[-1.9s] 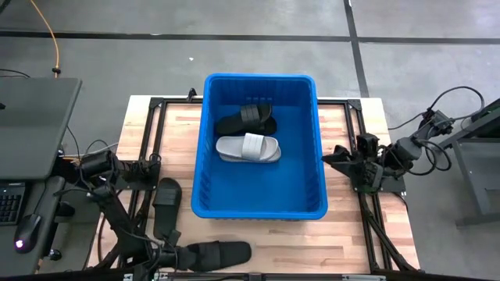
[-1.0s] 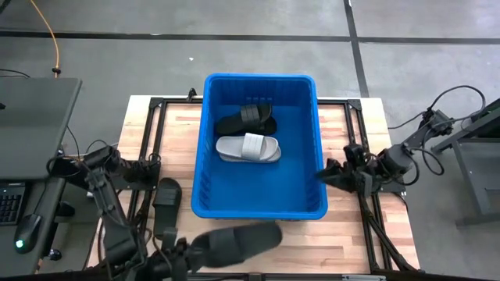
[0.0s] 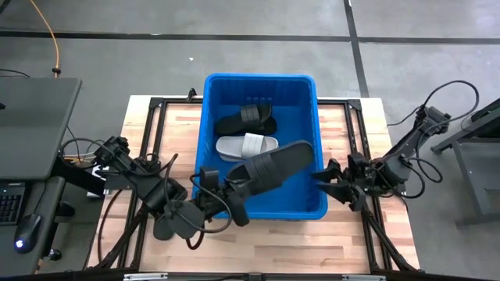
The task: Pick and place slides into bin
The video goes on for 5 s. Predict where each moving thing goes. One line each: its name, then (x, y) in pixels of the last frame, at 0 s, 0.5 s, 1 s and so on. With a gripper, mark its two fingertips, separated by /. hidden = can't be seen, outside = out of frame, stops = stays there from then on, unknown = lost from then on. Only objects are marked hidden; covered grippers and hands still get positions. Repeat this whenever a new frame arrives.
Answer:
black slide with plain strap: (270, 168) (271, 169) (276, 166) (281, 163) (287, 160) (287, 166) (290, 176) (304, 206) (319, 236) stops
robot's left gripper: (257, 179)/(257, 179) (257, 179)/(257, 179) (258, 180)/(258, 180) (258, 172)/(258, 172) (273, 170)/(273, 170) (271, 165)/(271, 165) (262, 189)/(266, 193) (249, 201)/(256, 209) (267, 195)/(273, 198) (294, 203)/(300, 205) (299, 208)/(304, 210)
robot's right gripper: (317, 186)/(310, 175) (299, 179)/(294, 168) (299, 177)/(292, 164) (295, 167)/(289, 159) (294, 163)/(290, 156) (295, 161)/(292, 158) (294, 171)/(293, 170) (299, 199)/(298, 199) (319, 228)/(318, 227) stops

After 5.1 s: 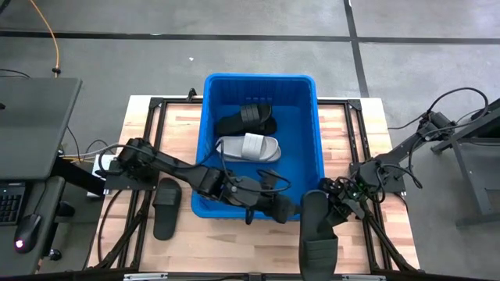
black slide with plain strap: (318, 237) (316, 244) (316, 244) (313, 241) (292, 210) (270, 179) (253, 155) (258, 154) (261, 157) (268, 168) (280, 183)
robot's left gripper: (300, 208)/(305, 211) (303, 203)/(308, 206) (301, 206)/(306, 209) (306, 206)/(307, 207) (278, 199)/(279, 200) (229, 150)/(231, 151) (226, 135)/(227, 136) (228, 134)/(229, 134) (233, 135)/(234, 135) (227, 145)/(231, 148) (204, 150)/(213, 155)
robot's right gripper: (319, 231)/(317, 230) (317, 239)/(316, 238) (317, 238)/(315, 238) (312, 232)/(310, 232) (312, 226)/(304, 223) (306, 191)/(298, 186) (298, 187)/(290, 180) (291, 181)/(284, 173) (271, 188)/(268, 185) (277, 197)/(276, 196) (296, 203)/(296, 203)

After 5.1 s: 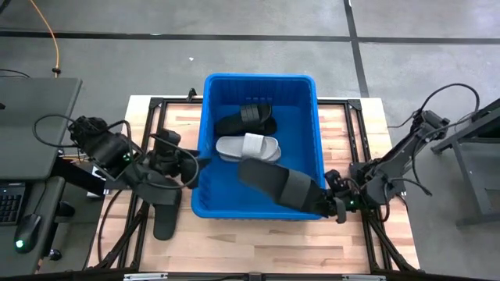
black slide with plain strap: (282, 186) (268, 175) (262, 155) (257, 164) (252, 172) (246, 180) (248, 181) (250, 182) (252, 185) (253, 188) (254, 193)
robot's left gripper: (201, 153)/(210, 159) (182, 133)/(189, 139) (164, 122)/(165, 124) (169, 130)/(167, 134) stops
robot's right gripper: (297, 207)/(297, 206) (282, 190)/(282, 190) (277, 173)/(277, 173) (281, 180)/(282, 180) (255, 187)/(256, 188) (254, 189)/(255, 189) (258, 190)/(259, 190) (256, 194)/(259, 194) (266, 195)/(272, 195) (263, 195)/(276, 195) (265, 188)/(279, 186)

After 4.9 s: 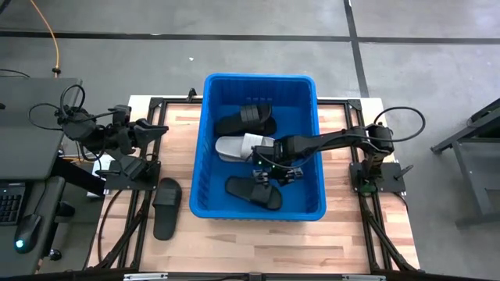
robot's left gripper: (169, 129)/(167, 131) (171, 135)/(170, 139) (175, 157)/(173, 162) (166, 177)/(165, 185) (164, 176)/(165, 184) (166, 188)/(167, 196) (163, 212)/(162, 218) (170, 235)/(170, 240) (170, 207)/(171, 212) (165, 200)/(167, 204) (167, 208)/(169, 214)
robot's right gripper: (265, 188)/(279, 187) (265, 187)/(278, 185) (267, 180)/(280, 177) (268, 185)/(280, 181) (260, 189)/(272, 185) (257, 191)/(268, 188) (256, 191)/(267, 186) (256, 190)/(267, 186) (260, 201)/(269, 194) (262, 206)/(271, 198) (263, 210)/(272, 202)

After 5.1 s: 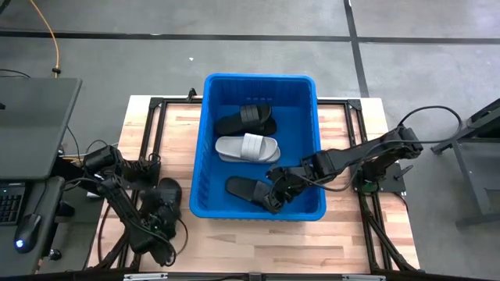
black slide with ribbed strap: (166, 208) (166, 208) (166, 208) (168, 216) (169, 229) (160, 252) (162, 257) (177, 242) (195, 223) (210, 206) (213, 201)
robot's left gripper: (163, 203)/(166, 210) (165, 199)/(170, 208) (156, 194)/(161, 202) (162, 198)/(162, 198) (168, 215)/(168, 215) (156, 236)/(156, 236) (159, 242)/(159, 242) (187, 230)/(187, 230) (208, 202)/(208, 202) (214, 187)/(214, 187) (215, 182)/(215, 182)
robot's right gripper: (263, 210)/(272, 202) (261, 207)/(271, 202) (255, 207)/(266, 202) (256, 212)/(267, 206) (256, 212)/(266, 205) (255, 212)/(265, 206) (255, 223)/(264, 218) (248, 192)/(256, 186) (246, 192)/(254, 186) (240, 190)/(247, 187) (236, 187)/(242, 185)

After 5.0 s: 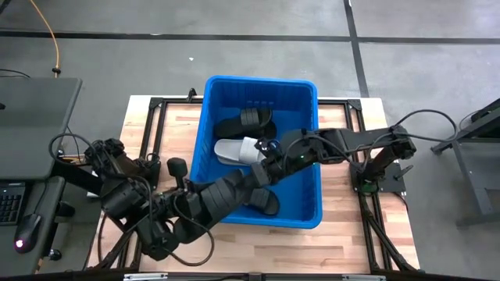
black slide with ribbed strap: (213, 201) (220, 194) (230, 184) (241, 160) (235, 155) (235, 168) (237, 183) (243, 185) (249, 188) (248, 194) (249, 196)
robot's left gripper: (215, 182)/(215, 182) (217, 175)/(217, 175) (211, 179)/(213, 185) (178, 148)/(180, 155) (164, 128)/(165, 133) (152, 103)/(153, 107) (148, 99)/(149, 102) (148, 98)/(149, 103) (149, 102)/(151, 107) stops
robot's right gripper: (236, 187)/(242, 185) (234, 186)/(235, 185) (242, 184)/(242, 184) (261, 155)/(261, 155) (252, 155)/(253, 155) (254, 161)/(254, 161) (250, 178)/(251, 178) (263, 186)/(264, 186) (260, 182)/(260, 183) (261, 194)/(261, 195) (264, 198)/(272, 203)

